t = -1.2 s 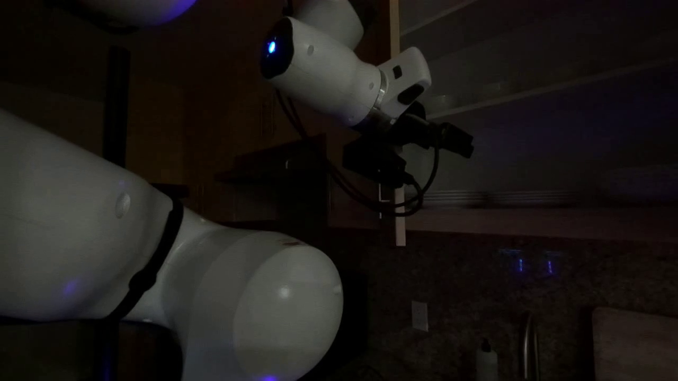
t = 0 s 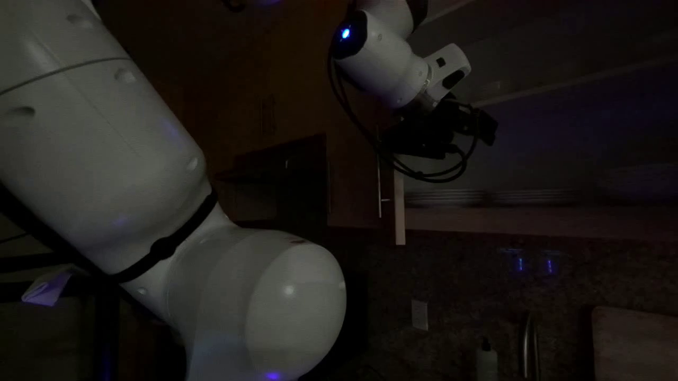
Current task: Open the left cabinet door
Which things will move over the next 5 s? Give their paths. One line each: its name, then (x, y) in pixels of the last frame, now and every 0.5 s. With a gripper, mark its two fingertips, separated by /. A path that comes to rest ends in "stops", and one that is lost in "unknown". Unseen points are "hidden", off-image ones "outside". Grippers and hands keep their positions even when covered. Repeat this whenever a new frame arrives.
wooden cabinet door with white inner face: (397, 116) (395, 116) (381, 116) (369, 116) (357, 116) (345, 115) (336, 114) stops
black robot gripper: (492, 142)/(496, 126) (474, 149)/(479, 133) (452, 151)/(457, 135) (435, 152)/(439, 136) (409, 154)/(410, 138) (384, 155)/(380, 140) (368, 156)/(361, 142) (368, 156)/(359, 142) (396, 166)/(389, 151) (424, 175)/(419, 159) (448, 183)/(445, 166)

